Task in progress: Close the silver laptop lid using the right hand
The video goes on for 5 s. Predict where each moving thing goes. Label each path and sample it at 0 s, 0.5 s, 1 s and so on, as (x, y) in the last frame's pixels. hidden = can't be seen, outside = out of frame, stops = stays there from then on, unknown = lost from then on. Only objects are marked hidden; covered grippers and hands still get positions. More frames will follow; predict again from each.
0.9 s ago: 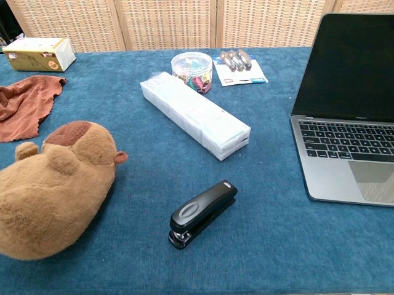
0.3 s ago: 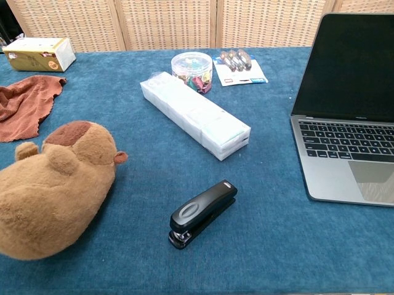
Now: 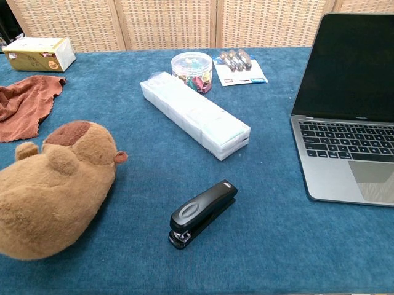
silver laptop: (350, 112) (350, 112) (350, 112) (350, 112) (350, 112) (350, 112) (350, 112) (350, 113) (350, 118) (350, 129) (349, 148)

